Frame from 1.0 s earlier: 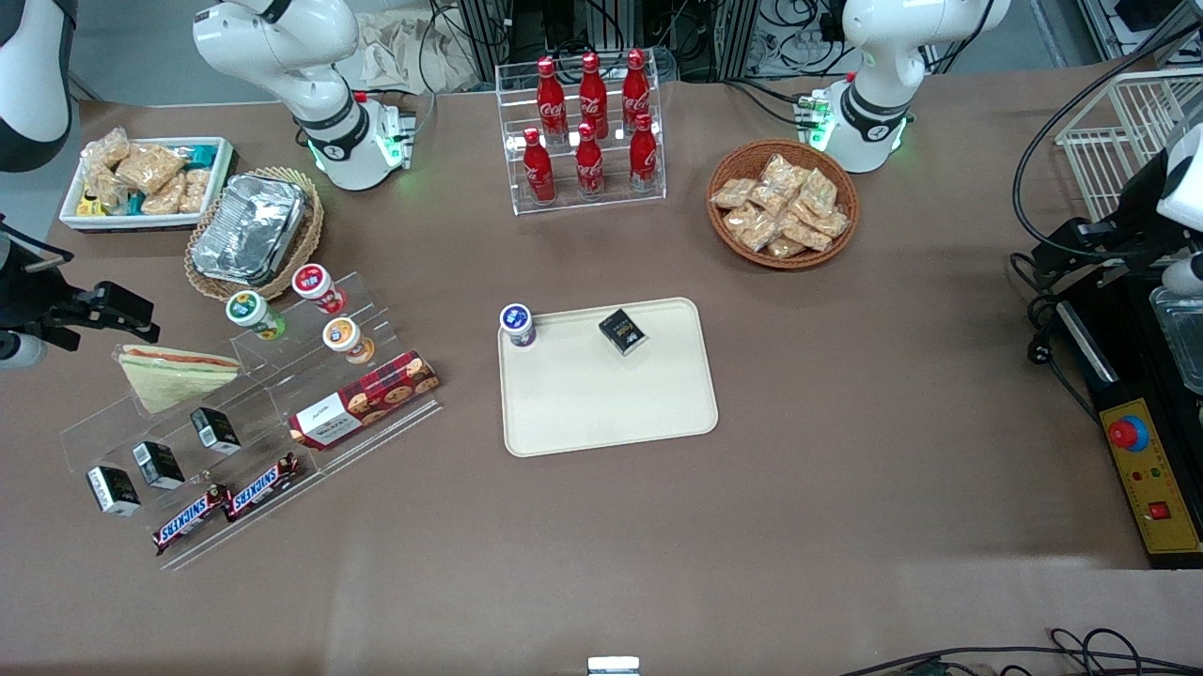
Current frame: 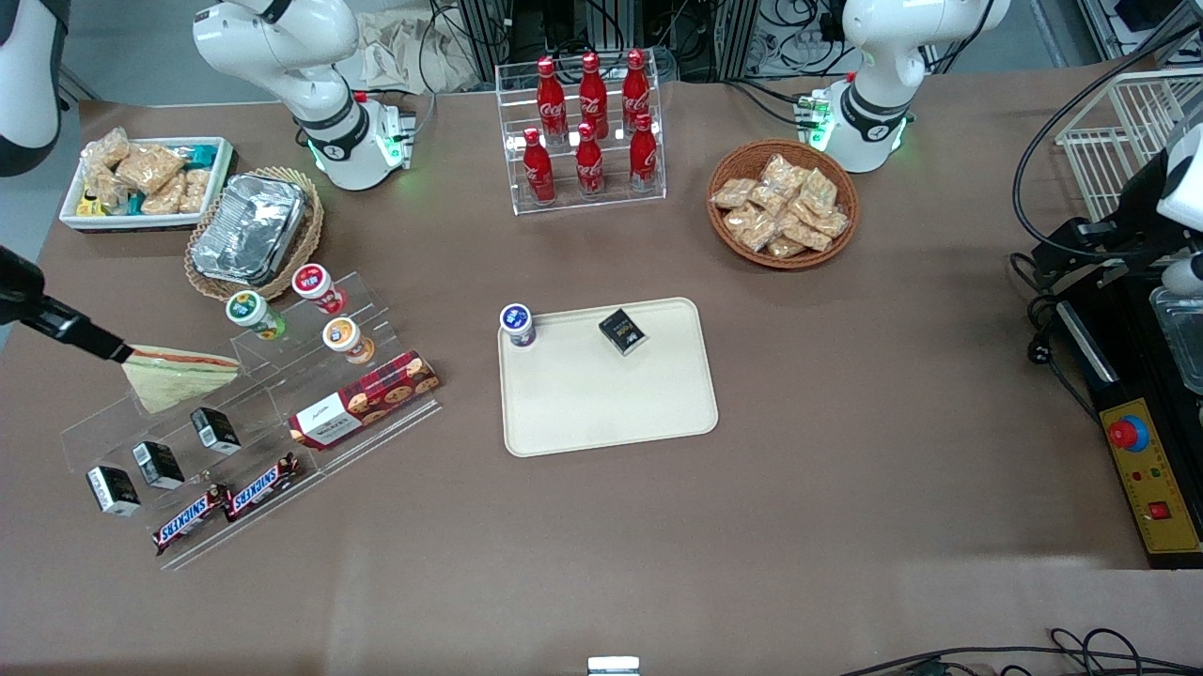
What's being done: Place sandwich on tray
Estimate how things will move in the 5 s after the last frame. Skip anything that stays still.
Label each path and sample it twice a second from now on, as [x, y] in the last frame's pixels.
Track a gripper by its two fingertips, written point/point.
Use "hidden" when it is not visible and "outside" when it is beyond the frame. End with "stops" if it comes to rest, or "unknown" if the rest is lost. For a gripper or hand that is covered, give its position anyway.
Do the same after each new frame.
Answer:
wrapped triangular sandwich: [177, 376] [177, 376] [177, 376] [177, 376] [177, 376] [177, 376] [177, 376] [157, 389] [172, 397] [248, 390] [337, 385]
robot gripper: [130, 357]/[122, 344] [92, 362]/[66, 304] [95, 385]/[79, 323] [116, 384]/[109, 323] [138, 380]/[139, 322] [154, 387]/[159, 333] [168, 390]/[166, 345] [148, 400]/[140, 361] [161, 401]/[157, 369] [238, 385]/[249, 362] [326, 373]/[350, 358]

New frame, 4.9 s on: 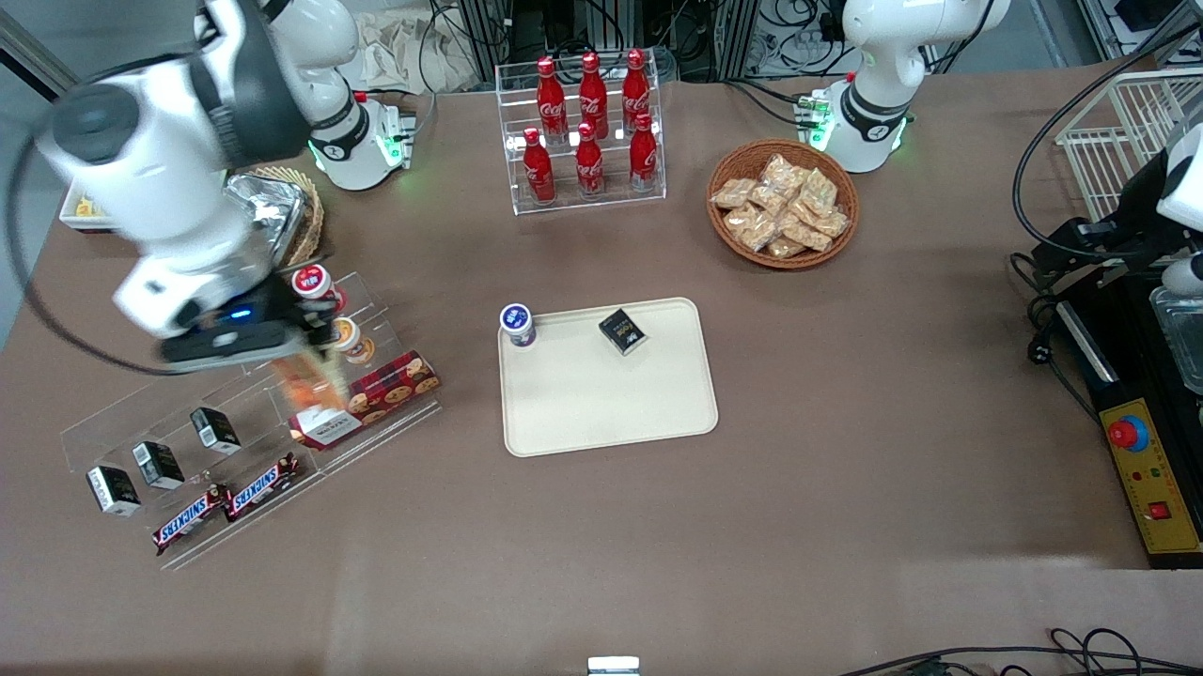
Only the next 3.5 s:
wrapped triangular sandwich: [310, 385] [460, 385] [600, 387] [607, 414] stops
robot gripper: [301, 372]/[325, 357] [442, 378]/[464, 362] [575, 386]/[595, 369] [593, 418]/[605, 400] [583, 418]/[594, 397] [502, 390]/[514, 370] [311, 339]/[313, 314] [207, 312]/[203, 284]

